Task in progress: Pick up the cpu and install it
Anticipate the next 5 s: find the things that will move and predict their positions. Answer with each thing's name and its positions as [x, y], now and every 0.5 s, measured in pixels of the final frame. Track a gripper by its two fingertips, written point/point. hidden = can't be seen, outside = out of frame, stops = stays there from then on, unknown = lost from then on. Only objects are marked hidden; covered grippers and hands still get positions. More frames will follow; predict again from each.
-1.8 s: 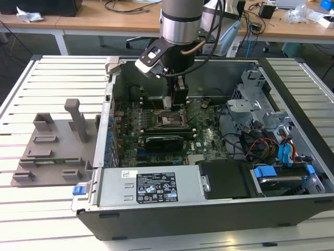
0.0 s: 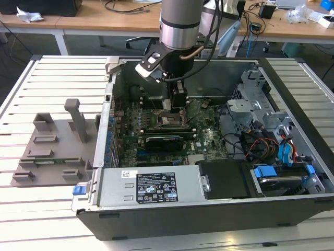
square silver CPU: [171, 105] [171, 106] [171, 107] [171, 109] [171, 110] [171, 111] stops
gripper: [174, 113]/[171, 102] [174, 114]/[171, 102] [174, 115]/[171, 104] [174, 116]/[171, 105] [173, 117]/[170, 106] [173, 119]/[170, 108] stops

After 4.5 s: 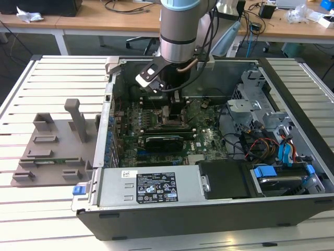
gripper: [172, 119]/[170, 108] [172, 120]/[170, 109] [172, 120]/[170, 110] [172, 122]/[170, 111] [172, 124]/[170, 114] stops

